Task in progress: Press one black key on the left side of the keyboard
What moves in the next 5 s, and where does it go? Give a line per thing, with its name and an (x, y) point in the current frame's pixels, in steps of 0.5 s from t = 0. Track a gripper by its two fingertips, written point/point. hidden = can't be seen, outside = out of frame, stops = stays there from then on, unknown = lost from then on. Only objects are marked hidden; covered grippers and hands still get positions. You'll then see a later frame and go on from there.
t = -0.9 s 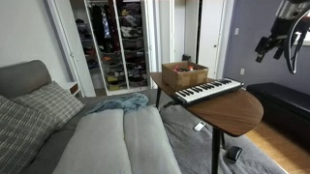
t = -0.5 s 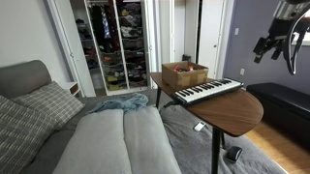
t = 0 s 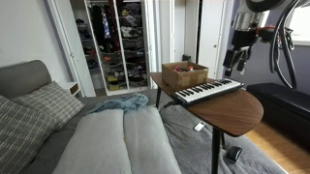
gripper: (239, 71)/(227, 76) (210, 85)/(202, 93) (206, 86)/(197, 94) (196, 86)/(189, 91) (189, 90)/(188, 91) (187, 92)/(187, 92) (187, 93)/(187, 93) (187, 94)/(187, 94) (186, 94)/(186, 94) (185, 92)/(184, 92) (187, 84)/(182, 86)

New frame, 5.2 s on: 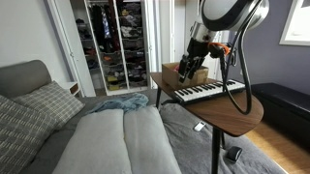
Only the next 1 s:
gripper: (189, 79)/(182, 82) (200, 66)/(189, 70) (218, 55)/(204, 59)

